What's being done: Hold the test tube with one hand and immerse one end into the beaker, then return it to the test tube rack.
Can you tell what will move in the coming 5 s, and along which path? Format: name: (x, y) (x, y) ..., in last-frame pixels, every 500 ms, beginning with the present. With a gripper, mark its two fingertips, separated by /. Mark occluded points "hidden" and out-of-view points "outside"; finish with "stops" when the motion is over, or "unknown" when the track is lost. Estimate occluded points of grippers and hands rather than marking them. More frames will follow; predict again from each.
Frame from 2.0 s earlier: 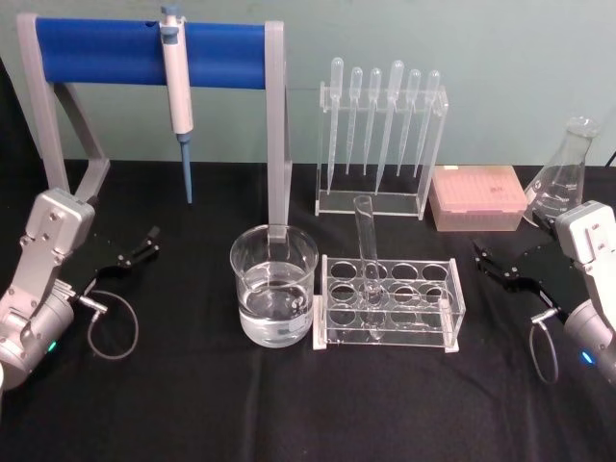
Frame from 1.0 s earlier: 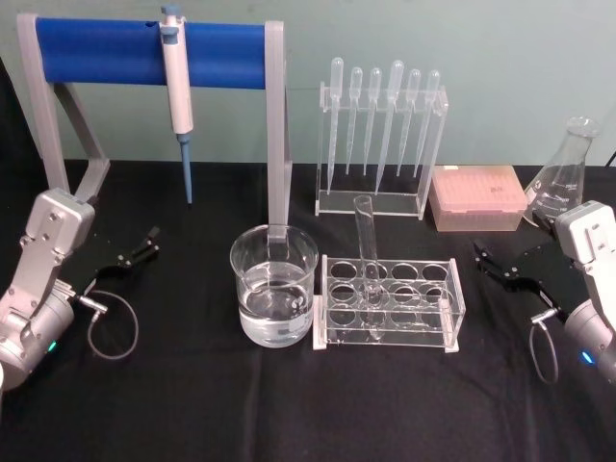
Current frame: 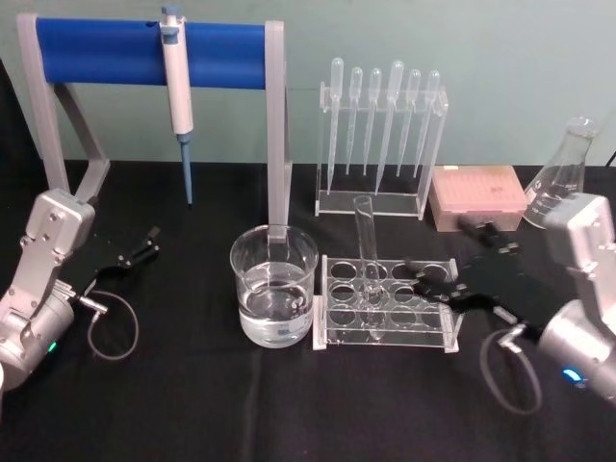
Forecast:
clear glass test tube: (370, 268) (370, 268) (370, 268) (368, 269) (380, 240) (392, 212) stops
robot's right gripper: (405, 268)/(454, 227) (344, 277)/(387, 234) (338, 262)/(371, 232) (354, 248)/(367, 237) (375, 209)/(387, 201) (384, 190)/(397, 182) stops

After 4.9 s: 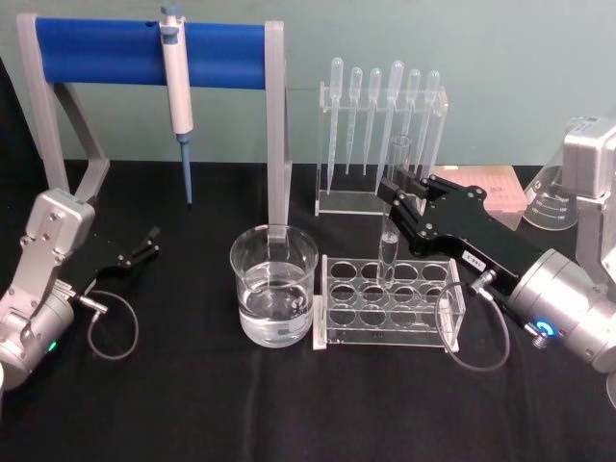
clear glass test tube: (392, 212) (392, 212) (392, 212) (392, 212) (384, 205) (343, 171) (287, 177) (277, 228) (277, 251) stops
robot's right gripper: (385, 190)/(397, 182) (385, 190)/(397, 182) (385, 190)/(397, 182) (385, 190)/(397, 182) (385, 190)/(397, 182) (341, 152)/(354, 142) (268, 158)/(280, 148) (264, 215)/(275, 205) (265, 234)/(276, 225) stops

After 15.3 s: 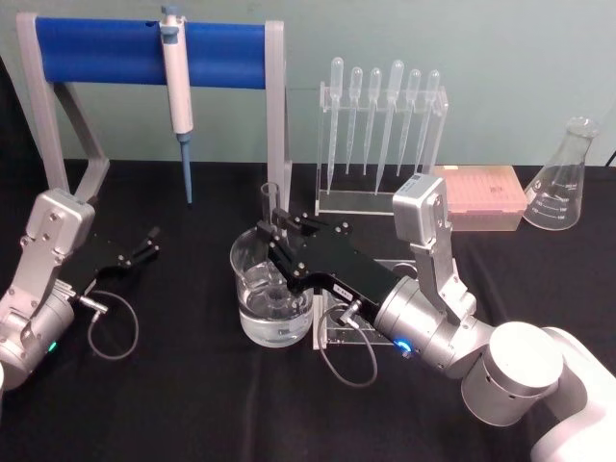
clear glass test tube: (274, 249) (297, 196) (320, 142) (361, 180) (390, 223) (386, 228) (379, 238) (371, 260) (368, 269) stops
robot's right gripper: (263, 231)/(274, 221) (264, 210)/(276, 200) (313, 122)/(327, 111) (388, 174)/(402, 164) (381, 206)/(394, 196) (378, 210)/(391, 201) (370, 220)/(382, 211) (360, 242)/(371, 233) (352, 256)/(374, 238) (398, 290)/(447, 261) (494, 251)/(558, 239)

